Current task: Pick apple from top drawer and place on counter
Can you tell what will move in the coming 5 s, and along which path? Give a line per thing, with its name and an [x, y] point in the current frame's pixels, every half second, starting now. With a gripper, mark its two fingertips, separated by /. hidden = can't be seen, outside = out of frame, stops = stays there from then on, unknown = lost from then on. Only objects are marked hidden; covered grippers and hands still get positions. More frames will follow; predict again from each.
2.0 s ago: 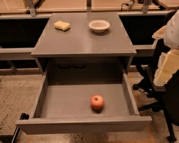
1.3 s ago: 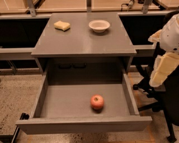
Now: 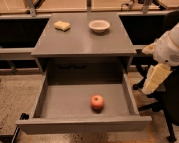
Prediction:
robot gripper: [146, 92]/[143, 51] [138, 95]/[138, 58] [130, 98]/[133, 66] [122, 101]/[125, 70] [113, 103]/[117, 75] [106, 105]/[110, 79] [100, 108]/[105, 82] [95, 111]/[101, 86] [90, 113]/[99, 89] [89, 110]/[96, 91] [89, 103]/[93, 92]

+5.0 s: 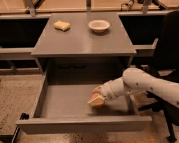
red apple: [97, 100] [96, 90] [96, 79] [97, 68] [98, 57] [94, 48] [89, 39] [88, 37] [89, 36] [91, 35] [91, 36]
robot gripper: [89, 103]/[93, 92] [88, 93]/[90, 82] [88, 82]/[90, 71] [89, 71]/[90, 60] [90, 60]/[91, 48] [85, 51]/[87, 39] [81, 42]/[84, 30] [79, 40]/[83, 28] [81, 38]/[85, 26] [82, 36]/[87, 26] [83, 37]/[88, 27]

